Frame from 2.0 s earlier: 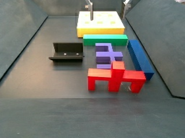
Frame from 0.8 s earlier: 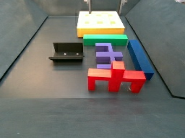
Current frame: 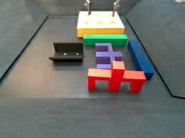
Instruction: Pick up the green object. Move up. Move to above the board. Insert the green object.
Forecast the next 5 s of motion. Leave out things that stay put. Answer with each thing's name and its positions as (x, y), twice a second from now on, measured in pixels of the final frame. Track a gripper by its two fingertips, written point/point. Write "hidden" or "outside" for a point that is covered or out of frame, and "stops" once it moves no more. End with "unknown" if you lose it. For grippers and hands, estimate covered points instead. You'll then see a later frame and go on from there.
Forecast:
gripper: (90, 14)/(112, 15) (91, 20)/(110, 24) (94, 21)/(107, 27) (97, 24)/(105, 32) (103, 27)/(107, 35) (105, 30)/(108, 38) (109, 33)/(111, 42) (114, 34)/(117, 43) (114, 36)/(116, 45) (114, 38)/(115, 42) (113, 37)/(114, 41)

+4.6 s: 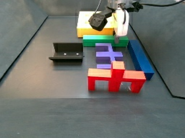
green rectangular bar: (106, 41) (105, 40) (104, 38) (104, 32) (107, 9) hidden hidden hidden hidden hidden hidden
gripper: (114, 38)/(116, 42) (113, 36)/(114, 40) (113, 35)/(114, 39) (114, 30)/(115, 34) (118, 8)/(120, 11) outside outside outside outside stops

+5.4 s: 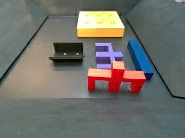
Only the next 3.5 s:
green rectangular bar: hidden hidden (107, 2) (107, 7) (107, 13) (108, 16) stops
gripper: outside outside outside (101, 1)/(108, 1) (101, 8)/(108, 8) (102, 11)/(108, 11) stops

